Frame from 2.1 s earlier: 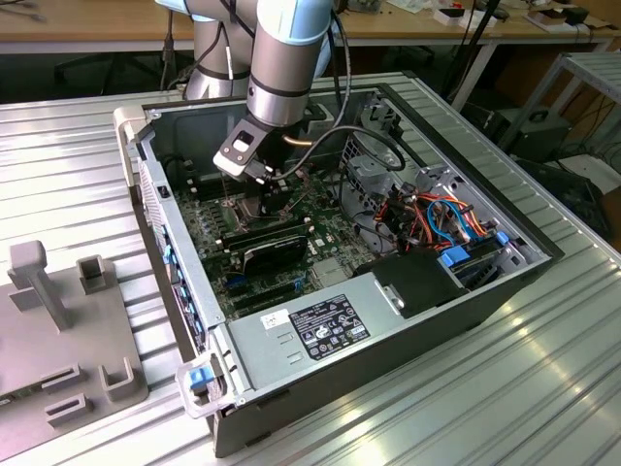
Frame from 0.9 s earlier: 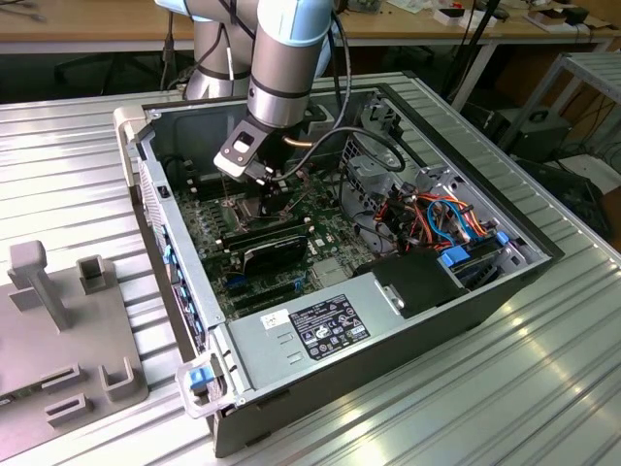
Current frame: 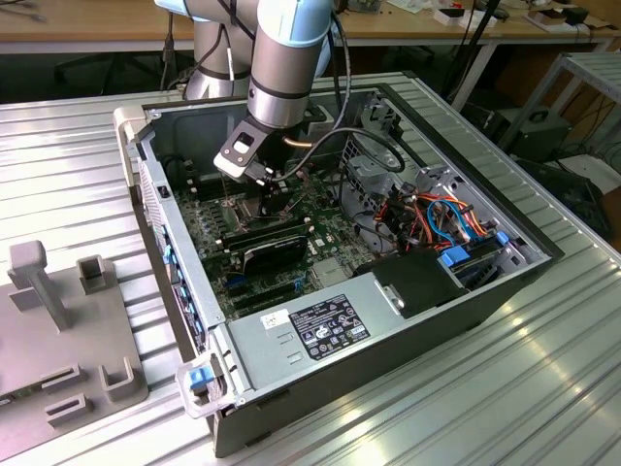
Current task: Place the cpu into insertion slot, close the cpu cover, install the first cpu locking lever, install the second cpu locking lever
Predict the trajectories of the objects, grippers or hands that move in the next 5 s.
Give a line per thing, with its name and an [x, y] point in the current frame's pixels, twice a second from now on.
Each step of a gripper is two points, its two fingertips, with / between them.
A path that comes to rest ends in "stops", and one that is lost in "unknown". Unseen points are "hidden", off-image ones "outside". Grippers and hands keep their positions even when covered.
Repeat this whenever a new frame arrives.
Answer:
gripper: [265, 215]/[254, 197] [264, 215]/[254, 197] [265, 216]/[254, 197] [265, 217]/[253, 195] [266, 216]/[253, 194] [266, 213]/[253, 191] [264, 207]/[254, 189] [261, 202]/[256, 194] stops

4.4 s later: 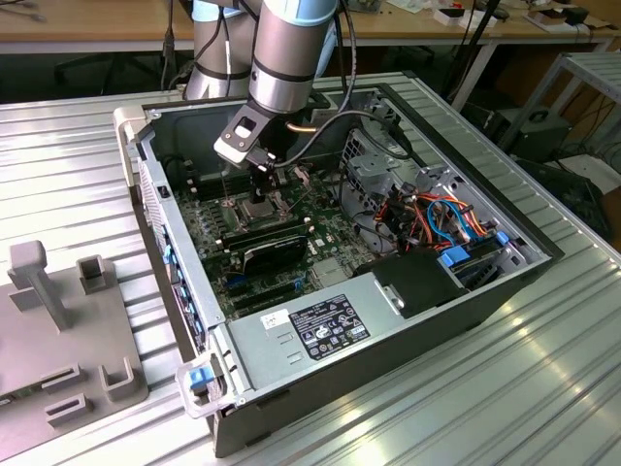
gripper: [259, 198]/[258, 198] [259, 198]/[258, 198] [259, 198]/[258, 198] [259, 194]/[259, 193] [260, 187]/[260, 187] [261, 181]/[261, 181] [265, 180]/[265, 180] [276, 178]/[275, 178] [281, 175]/[281, 174] stops

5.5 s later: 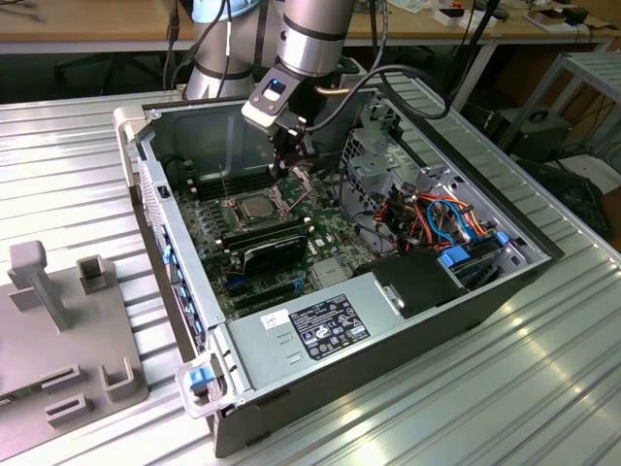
gripper: [281, 173]/[281, 173] [286, 172]/[286, 172] [287, 169]/[287, 169] [295, 168]/[294, 167] [302, 166]/[302, 166] [311, 164]/[311, 164] [317, 164]/[317, 164] [317, 169]/[317, 168] [316, 174]/[316, 174] [311, 177]/[311, 177] [305, 179]/[305, 178]

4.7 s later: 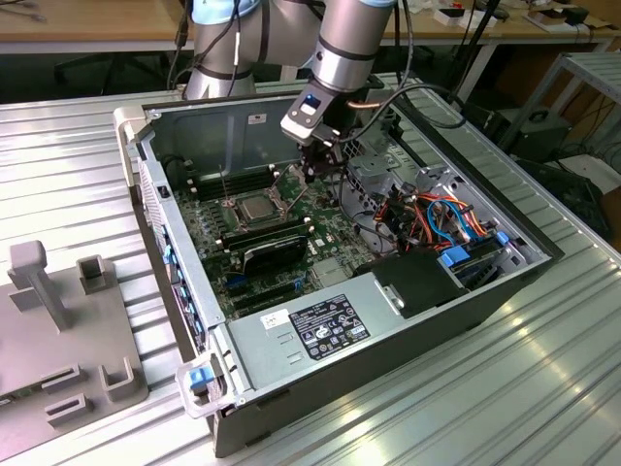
metal CPU socket cover: [288, 188] [287, 188] [285, 187] [284, 187] [283, 187] [283, 187] [281, 187] [280, 187] [279, 187] [267, 195] [257, 205]
gripper: [308, 178]/[308, 178] [304, 179]/[304, 179] [302, 180]/[302, 179] [299, 180]/[299, 180] [296, 181]/[296, 181] [294, 182]/[294, 181] [294, 182]/[294, 181] stops

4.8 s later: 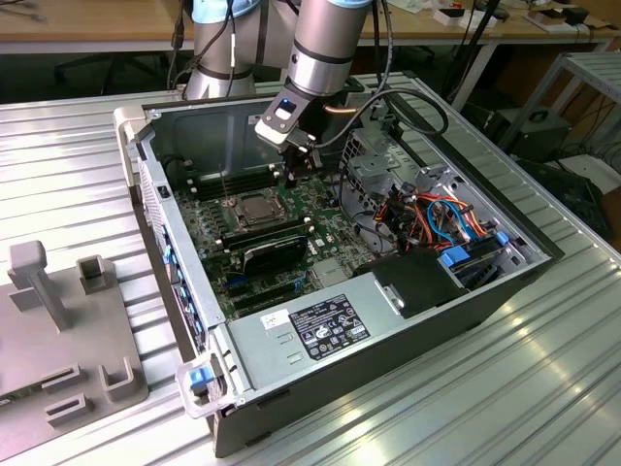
gripper: [289, 183]/[289, 183] [289, 183]/[289, 183] [288, 184]/[288, 183] [283, 185]/[283, 185] [281, 186]/[281, 186] [280, 187]/[280, 187] [279, 187]/[279, 187] [279, 187]/[279, 187] [279, 188]/[279, 187] [274, 191]/[274, 191] [257, 198]/[257, 198]

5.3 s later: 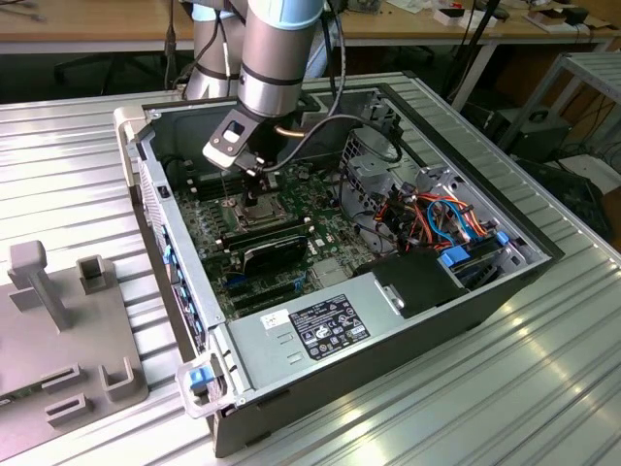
gripper: [251, 201]/[251, 201] [247, 203]/[247, 203] [244, 204]/[244, 204] [244, 205]/[244, 204] [244, 205]/[244, 205] [244, 207]/[243, 207] [244, 207]/[243, 207] [244, 204]/[244, 203] [247, 201]/[246, 200] [263, 197]/[263, 197] [265, 196]/[265, 196]

